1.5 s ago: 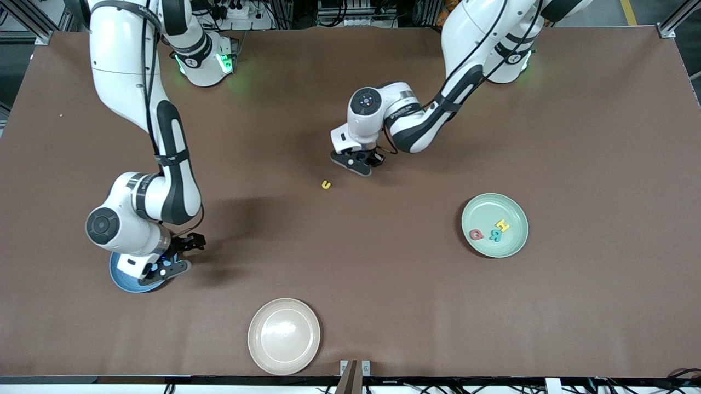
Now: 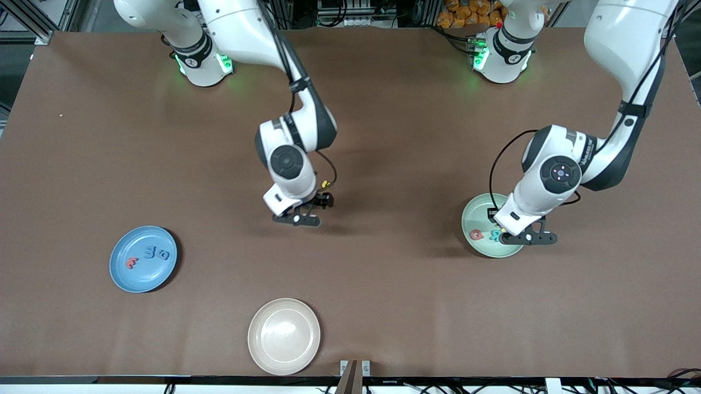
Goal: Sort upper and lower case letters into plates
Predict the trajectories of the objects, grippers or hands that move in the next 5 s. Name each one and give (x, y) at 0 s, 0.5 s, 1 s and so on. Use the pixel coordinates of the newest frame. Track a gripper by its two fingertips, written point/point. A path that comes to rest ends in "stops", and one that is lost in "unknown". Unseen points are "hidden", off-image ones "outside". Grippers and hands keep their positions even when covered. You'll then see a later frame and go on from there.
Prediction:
yellow letter u: (326, 185) (326, 185) (326, 185) (326, 185) (326, 185) (326, 185) (316, 194) (290, 213) hidden hidden hidden
robot's left gripper: (498, 223)/(510, 223) (496, 228)/(529, 229) (514, 212)/(553, 213) (542, 188)/(585, 186) (557, 169)/(601, 166) (562, 150)/(608, 149) (572, 148)/(618, 148) (572, 147)/(618, 147) (573, 139)/(620, 140) (573, 138)/(621, 138) (578, 133)/(626, 133)
robot's right gripper: (294, 203)/(323, 206) (305, 182)/(331, 190) (308, 177)/(333, 188) (309, 177)/(333, 189) (312, 177)/(335, 189) (323, 182)/(334, 187) (325, 185)/(332, 189) (272, 218)/(280, 220) (177, 246)/(186, 246) (128, 257)/(137, 257) (121, 260)/(146, 256)

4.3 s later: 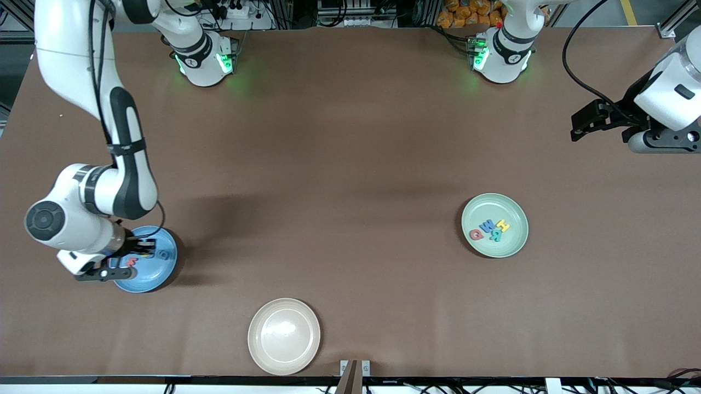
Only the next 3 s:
robot's left gripper: (574, 138)/(621, 138) (576, 135)/(624, 135) (586, 133)/(634, 133) stops
robot's right gripper: (141, 252)/(150, 252) (119, 264)/(136, 262) (111, 245)/(142, 239) (96, 214)/(132, 207) (63, 174)/(104, 165) (41, 159)/(86, 150) (39, 157)/(84, 149)

